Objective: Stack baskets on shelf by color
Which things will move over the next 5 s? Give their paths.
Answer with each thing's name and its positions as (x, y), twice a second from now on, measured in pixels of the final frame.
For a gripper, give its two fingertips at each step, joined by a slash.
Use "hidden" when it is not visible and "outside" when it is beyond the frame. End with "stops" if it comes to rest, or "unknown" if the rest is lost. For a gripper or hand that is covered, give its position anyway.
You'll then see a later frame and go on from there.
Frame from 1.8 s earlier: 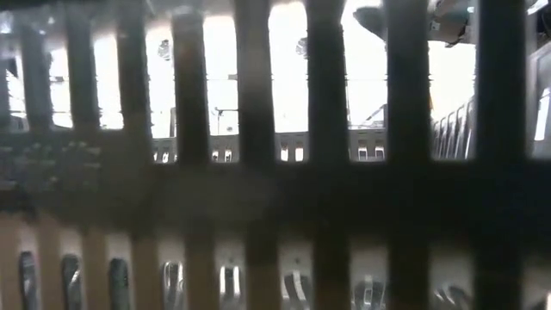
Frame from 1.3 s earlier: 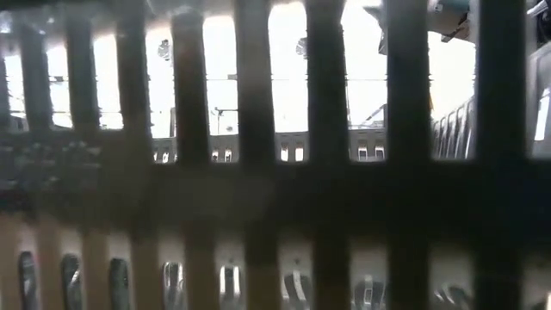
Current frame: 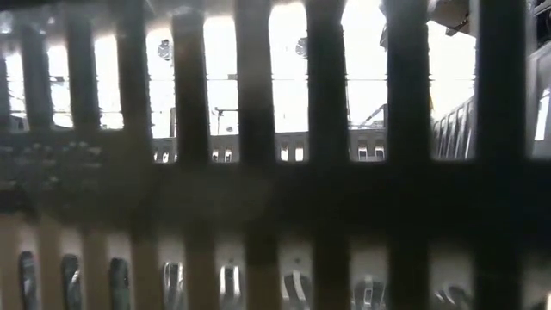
black slotted plastic basket: hidden hidden hidden (29, 93) (142, 90) (211, 100) (213, 128) (215, 156) stops
left gripper: outside outside outside outside outside (206, 93)/(201, 93) (214, 115)/(207, 115) (222, 136)/(214, 136) (225, 94)/(204, 92) (199, 72)/(162, 66) (159, 72)/(107, 63)
right gripper: (380, 8)/(383, 3) (379, 8)/(383, 3) (374, 8)/(378, 4) (356, 13)/(359, 11) (356, 28)/(358, 24) (356, 38)/(358, 33) (356, 39)/(358, 35) (356, 40)/(358, 36) (356, 39)/(358, 34) (357, 35)/(362, 24) (358, 30)/(367, 11)

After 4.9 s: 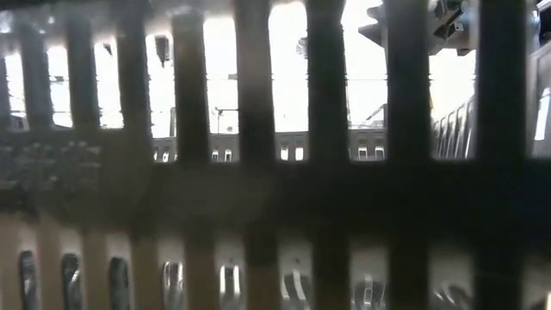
black slotted plastic basket: (275, 164) (270, 163) (265, 163) (274, 144) (260, 74) (213, 36) (215, 89) (216, 141) (215, 158) stops
left gripper: (164, 66)/(112, 55) (143, 97)/(89, 96) (136, 121)/(89, 127) (160, 128)/(134, 133) (183, 79)/(175, 76) (187, 25)/(181, 23) (196, 76)/(192, 74) (206, 126)/(202, 126) (213, 100)/(209, 99) (189, 69)/(185, 71) (161, 62)/(158, 65)
right gripper: (358, 30)/(367, 11) (358, 30)/(367, 11) (360, 26)/(369, 8) (362, 16)/(373, 2) (363, 13)/(375, 0) (363, 17)/(374, 2) (363, 20)/(374, 4) (363, 22)/(374, 7) (362, 31)/(373, 17) (406, 21)/(419, 9) (434, 20)/(446, 9)

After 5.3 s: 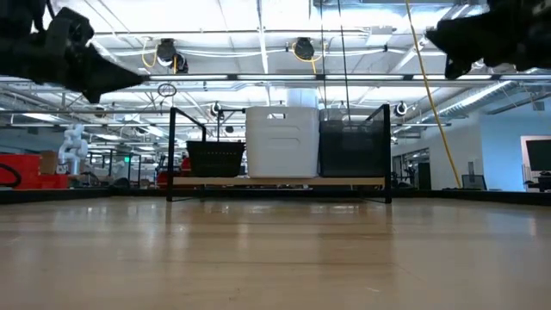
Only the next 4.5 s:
left gripper: (149, 77)/(146, 80) (143, 89)/(141, 93) stops
right gripper: (425, 34)/(437, 22) (413, 72)/(420, 63) (415, 64)/(422, 53) (417, 55)/(424, 43) stops

